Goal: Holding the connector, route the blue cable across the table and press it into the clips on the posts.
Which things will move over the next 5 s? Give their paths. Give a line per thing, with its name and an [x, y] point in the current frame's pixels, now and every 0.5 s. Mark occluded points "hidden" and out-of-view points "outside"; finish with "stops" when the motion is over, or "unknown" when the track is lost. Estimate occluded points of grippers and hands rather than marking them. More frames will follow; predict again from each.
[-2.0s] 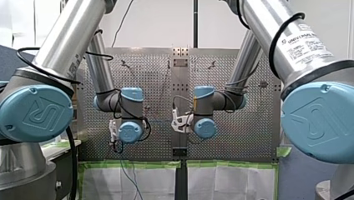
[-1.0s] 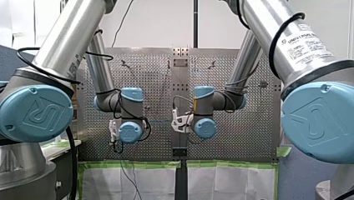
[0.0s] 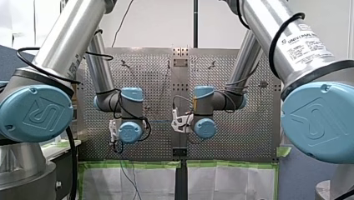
blue cable with connector: [138, 151] [138, 151] [138, 151] [138, 151] [138, 151] [137, 154] [136, 156] [136, 151] [133, 142] [130, 134] [126, 129]
robot's left gripper: [144, 121] [144, 121] [144, 121] [144, 121] [145, 121] [143, 125] [142, 125] [143, 117] [136, 105] [133, 90] [127, 73]
robot's right gripper: [189, 119] [189, 119] [189, 119] [189, 119] [189, 119] [187, 122] [188, 141] [185, 135] [175, 113] [167, 87] [164, 70]

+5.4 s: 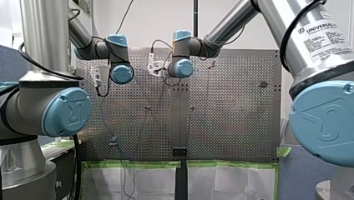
robot's left gripper: [119, 68] [117, 65] [117, 65] [116, 66] [115, 64] [114, 63] [114, 65] [113, 68] [111, 73] [115, 77] [116, 74]
robot's right gripper: [159, 72] [155, 65] [153, 66] [152, 64] [150, 67] [149, 65] [149, 64] [150, 67] [151, 69] [153, 71] [153, 72]

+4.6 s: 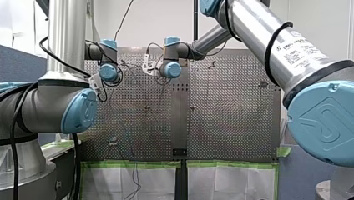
blue cable with connector: [124, 124] [124, 124] [124, 123] [124, 123] [124, 123] [125, 124] [125, 124] [126, 125] [129, 127] [132, 127] [132, 128]
robot's left gripper: [116, 77] [116, 72] [119, 64] [129, 63] [130, 62] [132, 65] [134, 71] [134, 71] [133, 75] [131, 86] [132, 97]
robot's right gripper: [153, 71] [154, 72] [154, 72] [155, 72] [156, 73] [158, 73] [159, 73] [159, 73] [161, 80] [164, 92] [166, 104]

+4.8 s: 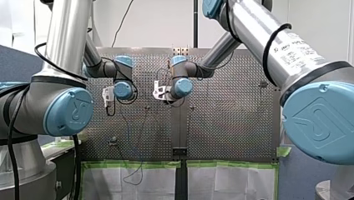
blue cable with connector: [132, 128] [133, 130] [134, 132] [134, 132] [134, 128] [133, 124] [133, 121] [133, 121] [133, 120] stops
robot's left gripper: [131, 93] [134, 105] [134, 107] [135, 107] [135, 106] [136, 109] [136, 105] [134, 110] [134, 110] [138, 107] [140, 102]
robot's right gripper: [166, 100] [166, 106] [167, 104] [169, 108] [173, 106] [177, 106] [180, 105] [179, 105] [179, 106] stops

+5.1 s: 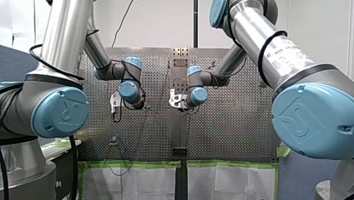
blue cable with connector: [131, 118] [132, 117] [132, 117] [132, 117] [132, 117] [132, 116] [133, 116] [133, 115] [132, 111] [134, 107] [134, 103]
robot's left gripper: [141, 103] [151, 104] [156, 106] [158, 107] [158, 104] [159, 111] [159, 110] [158, 102] [158, 92] [157, 83] [157, 70]
robot's right gripper: [180, 108] [181, 103] [181, 104] [181, 104] [181, 104] [182, 104] [182, 104] [182, 98] [183, 89] [187, 77] [187, 68]

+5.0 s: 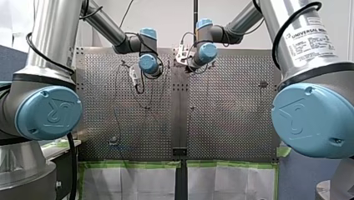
blue cable with connector: [134, 103] [134, 101] [135, 100] [135, 99] [137, 98] [138, 97] [141, 95] stops
robot's left gripper: [157, 70] [156, 66] [156, 64] [157, 64] [159, 68] [158, 69] [159, 72] [159, 70] [160, 63] [170, 52] [180, 55]
robot's right gripper: [187, 68] [186, 63] [188, 61] [188, 60] [192, 62] [197, 63] [198, 63] [198, 62] [202, 59] stops

